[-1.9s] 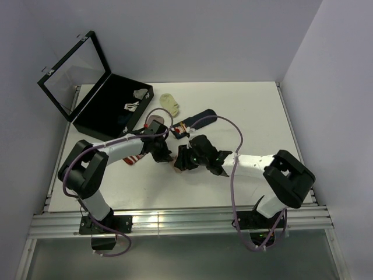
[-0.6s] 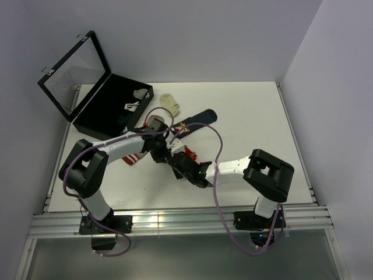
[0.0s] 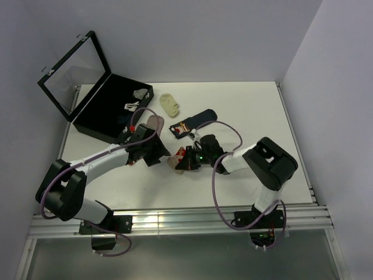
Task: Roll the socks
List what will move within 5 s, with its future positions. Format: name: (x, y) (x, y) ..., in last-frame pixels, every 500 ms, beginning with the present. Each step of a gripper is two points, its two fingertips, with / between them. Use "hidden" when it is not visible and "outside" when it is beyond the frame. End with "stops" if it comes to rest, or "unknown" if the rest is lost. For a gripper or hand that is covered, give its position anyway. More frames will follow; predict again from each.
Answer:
beige and red sock: (182, 160) (182, 160) (182, 160) (182, 160) (181, 161) (181, 162) (179, 163) (178, 164) stops
robot's left gripper: (160, 161)/(170, 154) (166, 162)/(173, 157) (169, 164)/(173, 161) (171, 161)/(173, 160) (171, 161)/(173, 160) (171, 161)/(173, 160) (163, 161)/(175, 156) (159, 166)/(171, 158) (164, 168)/(171, 163) (170, 164)/(172, 162) (169, 163)/(172, 161)
robot's right gripper: (177, 168)/(177, 168) (177, 168)/(177, 168) (177, 168)/(177, 168) (178, 165)/(183, 165) (175, 166)/(181, 162) (175, 169)/(179, 167) (177, 168)/(177, 168) (175, 170)/(175, 170) (174, 171)/(174, 171) (175, 168)/(177, 169) (169, 165)/(175, 162)

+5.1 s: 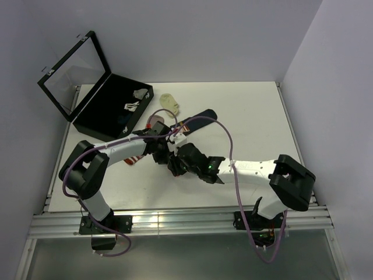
robot's left gripper: (169, 163)/(172, 162) (169, 163)/(172, 162) (164, 163)/(173, 159) (160, 162)/(170, 156) (164, 167)/(171, 162) (167, 165)/(171, 163) (168, 164)/(172, 162) (168, 164)/(172, 162) (164, 162)/(174, 158) (160, 164)/(167, 159) (166, 168)/(175, 161)
robot's right gripper: (169, 166)/(175, 162) (171, 170)/(176, 166) (171, 169)/(173, 168) (176, 170)/(177, 169) (175, 172)/(175, 172) (175, 170)/(179, 169) (173, 171)/(180, 166) (176, 175)/(179, 173) (176, 173)/(176, 173) (176, 173)/(176, 173) (178, 174)/(179, 174)

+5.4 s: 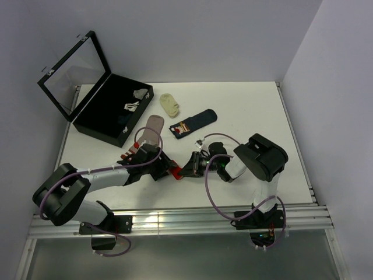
beige and red sock: (176, 171) (179, 168) (182, 166) (185, 163) (169, 149) (154, 134) (134, 120) (117, 119) (117, 127) (116, 130) (115, 132)
robot's left gripper: (168, 173)/(176, 165) (172, 170)/(179, 164) (175, 168)/(179, 164) (181, 162)/(185, 158) (184, 159)/(188, 156) (166, 151)/(170, 150) (127, 113)/(131, 111) (112, 114)/(117, 112) (112, 123)/(117, 121) (112, 126)/(117, 124) (113, 128)/(118, 126)
robot's right gripper: (178, 174)/(179, 174) (179, 174)/(179, 175) (179, 172)/(180, 173) (189, 165)/(196, 165) (207, 159)/(215, 158) (213, 158)/(222, 157) (219, 143)/(230, 142) stops

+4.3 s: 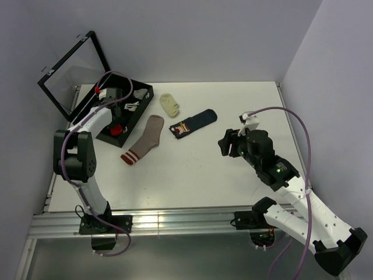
robot's left gripper: (112, 125)/(117, 123) (112, 127)/(117, 126) (114, 129)/(119, 128) (116, 134)/(121, 133) (117, 134)/(121, 133) (114, 133)/(121, 130) (115, 125)/(119, 123) (114, 132)/(120, 129) (109, 117)/(119, 110) (92, 109)/(110, 99) (98, 126)/(117, 117)
robot's right gripper: (219, 141)/(231, 139) (220, 141)/(231, 139) (220, 141)/(232, 139) (220, 141)/(231, 139) (219, 142)/(231, 140) (218, 142)/(229, 141) (217, 143)/(228, 141) (217, 143)/(228, 141) (214, 142)/(225, 140) (192, 120)/(201, 119) (178, 125)/(183, 124)

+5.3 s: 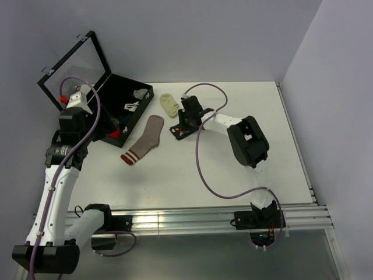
navy patterned sock: (193, 124) (202, 143) (205, 154) (200, 153) (194, 152) (193, 152) (194, 152) (194, 152) (191, 152) (183, 155) (183, 155)
robot's left gripper: (99, 129)/(117, 121) (114, 137)/(132, 130) (134, 144)/(150, 136) (135, 146)/(152, 139) (134, 147)/(151, 141) (133, 150)/(151, 143) (133, 152)/(151, 145) (134, 153)/(151, 146) (133, 153)/(151, 146) (135, 158)/(152, 151) (140, 164)/(156, 157)
robot's right gripper: (180, 130)/(183, 130) (195, 156)/(199, 155) (191, 163)/(195, 162) (192, 165)/(196, 164) (174, 163)/(179, 160) (172, 169)/(179, 162) (176, 174)/(182, 166) (178, 172)/(182, 166) (178, 170)/(178, 170) (170, 170)/(170, 170) (170, 169)/(170, 169)

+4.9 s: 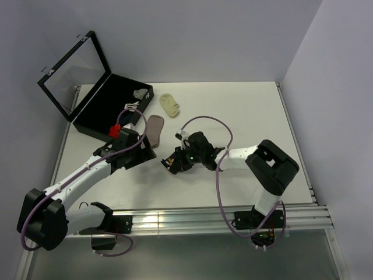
robot's left gripper: (139, 163)/(155, 155) (146, 167)/(158, 162) (154, 169)/(163, 165) (161, 164)/(167, 161) (165, 162)/(169, 160) (166, 161)/(170, 159) (167, 161)/(170, 159) (167, 161)/(170, 159) (154, 164)/(165, 158) (148, 168)/(160, 160) (155, 167)/(164, 162)
robot's right gripper: (170, 169)/(170, 169) (171, 170)/(171, 170) (173, 170)/(173, 170) (173, 169)/(173, 169) (173, 164)/(178, 163) (172, 168)/(176, 164) (174, 170)/(177, 166) (176, 167)/(178, 164) (172, 168)/(172, 168) stops

